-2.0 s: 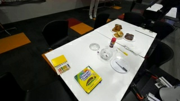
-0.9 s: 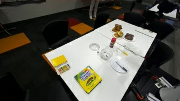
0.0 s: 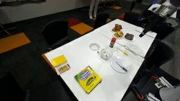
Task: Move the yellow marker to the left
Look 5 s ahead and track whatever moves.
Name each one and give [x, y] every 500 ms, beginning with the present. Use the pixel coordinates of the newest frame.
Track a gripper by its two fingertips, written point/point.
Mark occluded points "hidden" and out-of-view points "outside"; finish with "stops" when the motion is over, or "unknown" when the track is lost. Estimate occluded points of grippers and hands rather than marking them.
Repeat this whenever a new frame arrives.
gripper: [142, 35]/[140, 37] [142, 35]/[139, 37] [141, 35]/[138, 37] [141, 35]/[138, 37] [137, 34]/[134, 37] [130, 35]/[126, 38] [128, 39]/[123, 43] [128, 42]/[123, 45] stops

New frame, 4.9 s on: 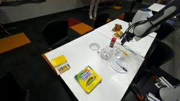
yellow marker: [123, 52] [123, 52] [123, 52] [123, 52] [123, 52] [123, 52] [123, 52] [122, 51] [118, 51] [112, 50] [107, 52]
gripper: [127, 42]/[122, 45] [127, 42]/[122, 45] [126, 43]/[121, 47] [126, 46]/[121, 49] [125, 47]/[121, 51] [125, 50]/[120, 53] [125, 51]/[122, 52] [124, 51]/[123, 51] [120, 49]/[119, 50] [113, 48]/[112, 49] [106, 53]/[105, 54]

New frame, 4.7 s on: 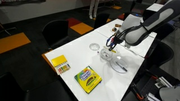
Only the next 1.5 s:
yellow marker: [110, 50] [105, 54] [101, 58] [98, 60]
gripper: [110, 49]/[110, 50] [104, 55]/[104, 56] [101, 57]/[101, 59] [97, 59]/[97, 60]

